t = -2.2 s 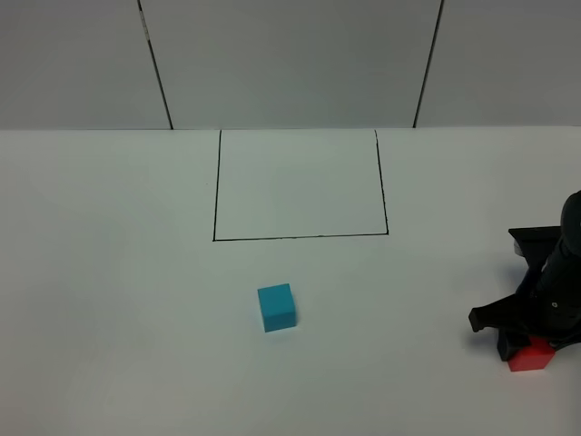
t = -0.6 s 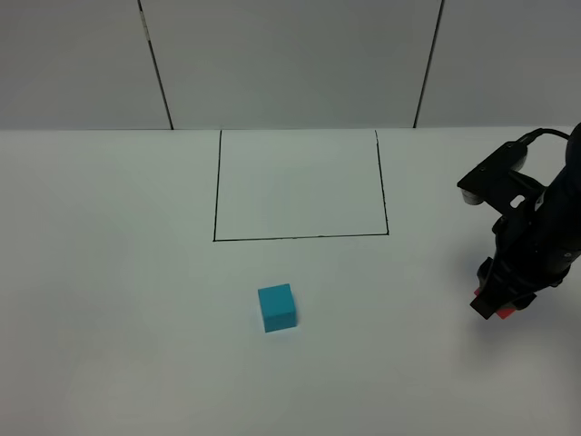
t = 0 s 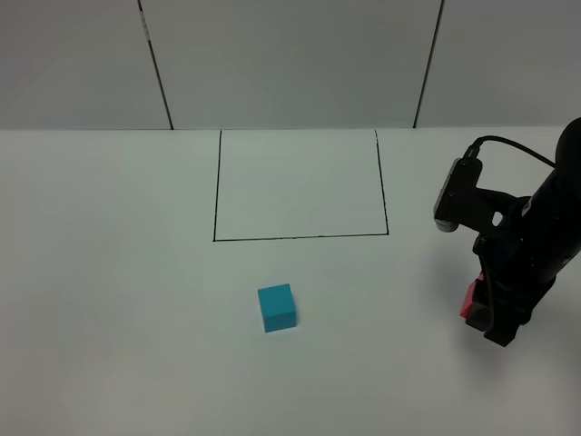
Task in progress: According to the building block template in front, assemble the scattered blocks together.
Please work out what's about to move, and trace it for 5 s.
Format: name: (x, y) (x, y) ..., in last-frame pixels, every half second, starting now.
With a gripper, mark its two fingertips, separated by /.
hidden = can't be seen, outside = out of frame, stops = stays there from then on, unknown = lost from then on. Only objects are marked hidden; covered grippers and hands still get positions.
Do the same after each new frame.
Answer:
red cube: (481, 301) (446, 290) (400, 277) (364, 293) (340, 293) (330, 294) (320, 291) (316, 296) (313, 304) (309, 306) (307, 302)
black robot gripper: (477, 323)/(493, 286) (442, 311)/(455, 275) (398, 297)/(407, 262) (362, 313)/(364, 277) (341, 313)/(340, 277) (330, 314)/(329, 278) (319, 311)/(319, 275) (314, 316)/(314, 279) (312, 324)/(312, 287) (308, 327)/(309, 290) (305, 323)/(307, 287)

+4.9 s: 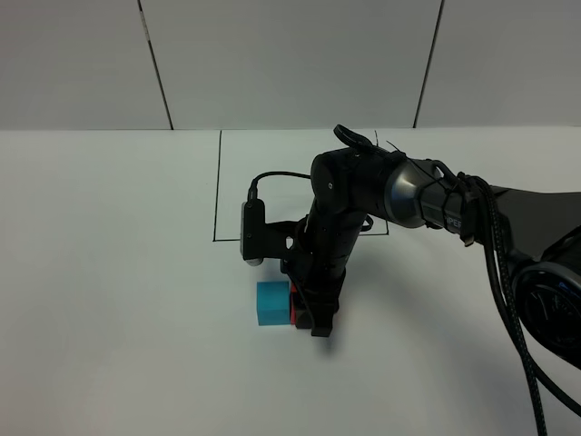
black robot gripper: (305, 323)/(307, 287) (305, 323)/(307, 287) (304, 334)/(309, 272) (300, 332)/(306, 271) (308, 329)/(310, 268) (347, 274)/(361, 230) (386, 219)/(412, 191) (458, 160)/(494, 144) (526, 122)/(566, 109) outside outside

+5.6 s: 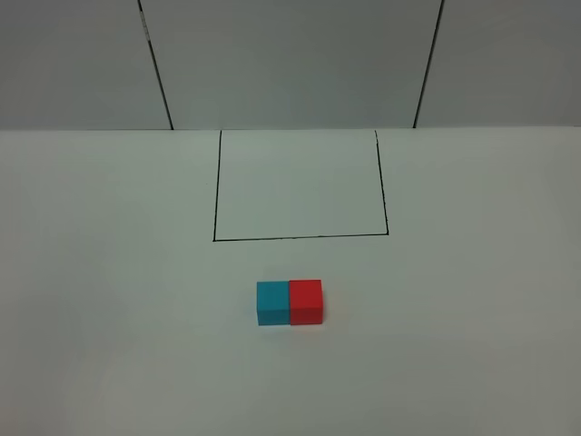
black robot gripper: outside outside outside outside (547, 322)/(523, 293) (482, 344)/(459, 313) (400, 329)/(380, 306) (360, 322)/(346, 288) (340, 315)/(328, 271) (322, 309)/(309, 261) (307, 323)/(294, 275)

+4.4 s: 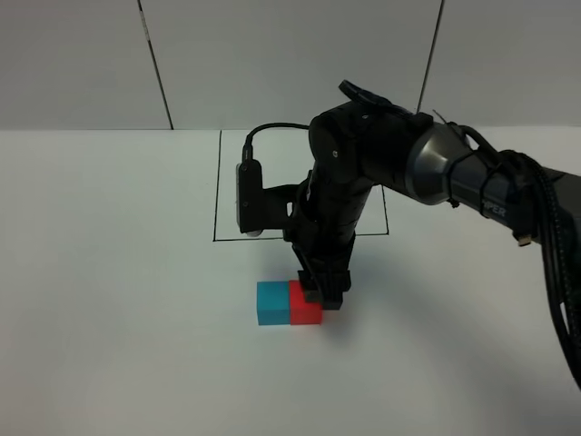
red cube: (306, 302) (306, 302) (306, 302) hidden hidden (304, 304) (298, 298) (292, 290) (274, 260) (306, 260) (311, 240)
blue cube: (273, 302) (273, 302) (273, 302) (273, 303) (274, 306) (272, 306) (267, 298) (261, 286) (241, 238) hidden hidden
black robot gripper: (325, 305)/(312, 257) (308, 323)/(295, 275) (305, 327)/(293, 277) (301, 340)/(292, 283) (297, 337)/(290, 288) (290, 327)/(286, 290) (283, 319)/(282, 283) (274, 308)/(280, 273) (245, 269)/(270, 234) (279, 263)/(315, 236) (286, 240)/(324, 221)

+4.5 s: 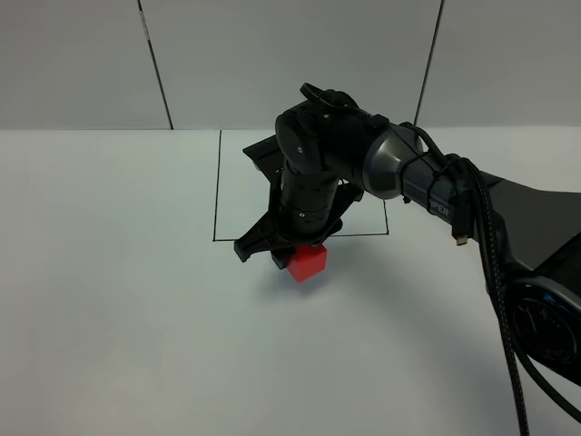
red cube: (306, 260) (311, 239) (316, 219) (320, 199) (313, 197) (306, 195) (308, 187) (304, 183) (301, 178) (305, 193) (309, 192)
black robot gripper: (280, 263)/(315, 235) (286, 239)/(324, 220) (293, 216)/(333, 205) (298, 194)/(342, 190) (291, 193)/(335, 188) (284, 191)/(327, 187) (287, 183)/(329, 179) (283, 179)/(324, 175) (280, 173)/(321, 169) (284, 189)/(324, 183) (288, 187)/(329, 183)

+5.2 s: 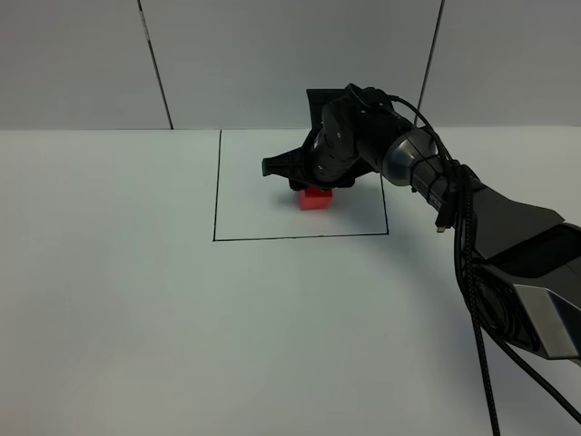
red cube: (314, 190) (311, 193) (306, 193) stops
black robot gripper: (294, 185)/(334, 182) (291, 191)/(331, 186) (286, 189)/(327, 186) (280, 188)/(333, 184) (273, 188)/(345, 183) (272, 166)/(356, 158) (288, 128)/(378, 108) (324, 87)/(416, 48) (351, 55)/(445, 4) outside outside

